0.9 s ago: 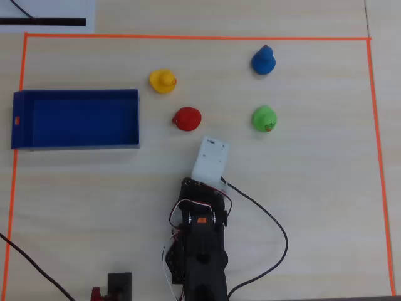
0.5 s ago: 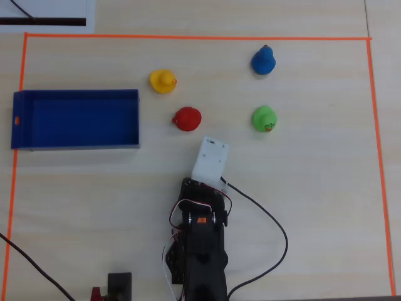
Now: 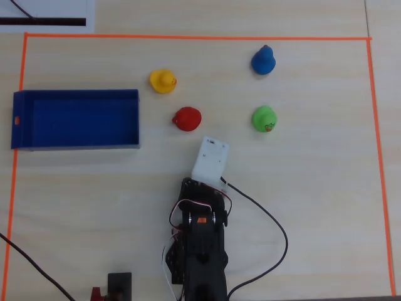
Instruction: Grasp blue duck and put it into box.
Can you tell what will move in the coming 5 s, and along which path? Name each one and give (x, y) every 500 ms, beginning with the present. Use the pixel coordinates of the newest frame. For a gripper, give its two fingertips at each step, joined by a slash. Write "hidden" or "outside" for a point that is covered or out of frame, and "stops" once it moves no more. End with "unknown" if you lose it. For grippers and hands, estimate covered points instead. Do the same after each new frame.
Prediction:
blue rubber duck: (263, 61) (263, 61) (263, 61) (263, 61) (263, 61) (263, 61) (263, 59) (263, 58) (244, 44) hidden (88, 134)
gripper: (199, 186)/(192, 184) (199, 186)/(192, 184) (199, 187)/(197, 186) (239, 135)/(220, 122) (297, 67)/(273, 47) (273, 49)/(249, 36) (277, 51)/(255, 39) (275, 61)/(271, 58) (198, 47)/(195, 43) (86, 118)/(82, 116) (119, 112)/(88, 98)

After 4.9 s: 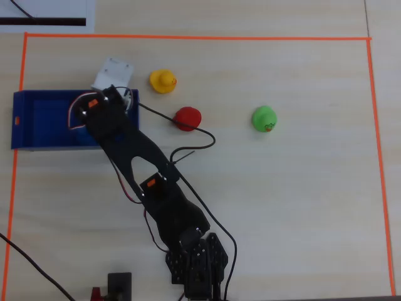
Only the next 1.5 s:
gripper: (109, 118)/(78, 106) (166, 128)/(166, 128) (203, 170)/(203, 170) (203, 187)/(202, 187)

